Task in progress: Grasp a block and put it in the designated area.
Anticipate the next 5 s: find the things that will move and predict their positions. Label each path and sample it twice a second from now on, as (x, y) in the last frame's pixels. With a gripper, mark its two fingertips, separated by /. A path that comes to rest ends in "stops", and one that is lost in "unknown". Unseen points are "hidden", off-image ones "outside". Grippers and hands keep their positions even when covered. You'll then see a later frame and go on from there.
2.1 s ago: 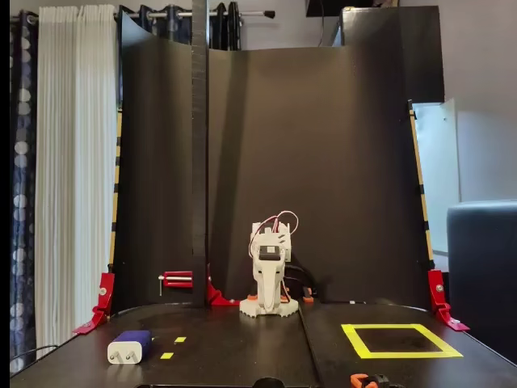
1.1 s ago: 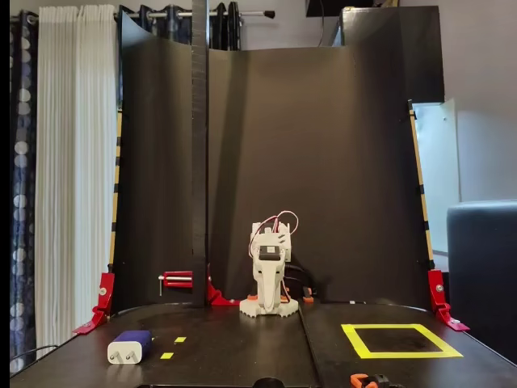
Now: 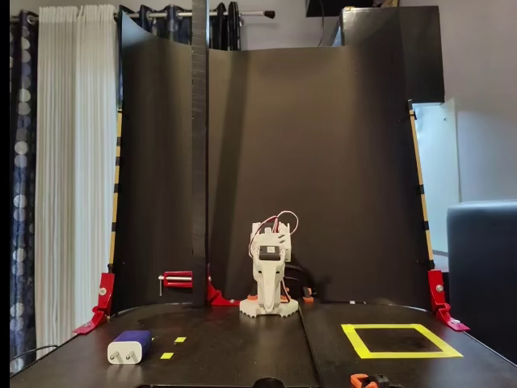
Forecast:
gripper: (271, 315)/(271, 315) (271, 315)/(271, 315) (271, 315)/(271, 315) (265, 314)/(265, 314) (246, 282)/(246, 282) (212, 276)/(212, 276) (173, 291)/(173, 291) (133, 309)/(133, 309) (118, 321)/(118, 321) (114, 323)/(157, 334) (117, 334)/(162, 344)

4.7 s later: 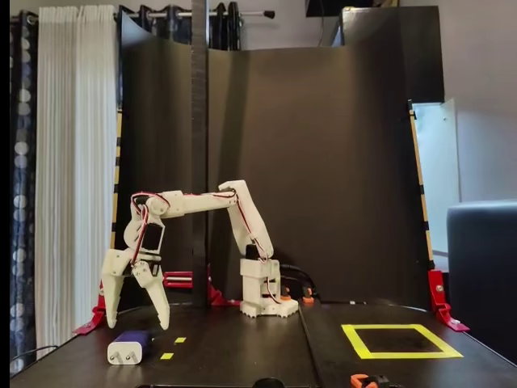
blue and white charger block: (129, 347) (129, 347) (126, 346) (129, 343) (140, 330) (171, 311) (226, 301) (281, 294) (335, 298) (363, 302) (379, 309)
gripper: (115, 324)/(159, 335) (115, 343)/(160, 352) (113, 352)/(147, 359) (113, 353)/(142, 359) (127, 330)/(157, 336) (144, 317)/(175, 321) (195, 311)/(227, 313) (268, 305)/(301, 306) (319, 308)/(350, 309) (349, 309)/(378, 309) (365, 316)/(393, 316)

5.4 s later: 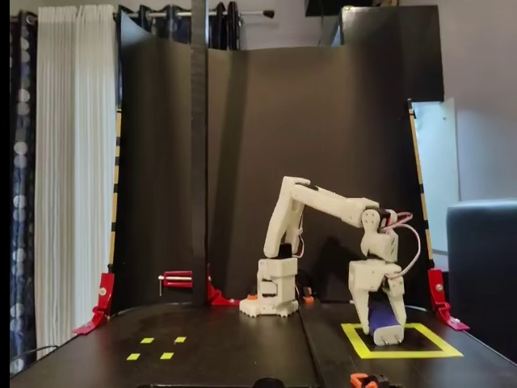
gripper: (369, 334)/(397, 334) (369, 342)/(397, 342) (363, 336)/(406, 338) (360, 326)/(403, 330) (356, 286)/(401, 288) (357, 288)/(357, 288) (345, 294)/(345, 294) (284, 304)/(284, 304) (243, 278)/(243, 278) (255, 269)/(255, 269) (269, 254)/(269, 254)

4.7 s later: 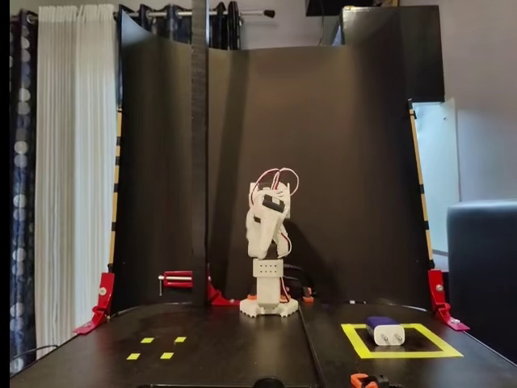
gripper: (262, 261)/(262, 261) (270, 260)/(270, 260) (275, 292)/(275, 292) (273, 305)/(273, 305) (274, 315)/(274, 315) stops

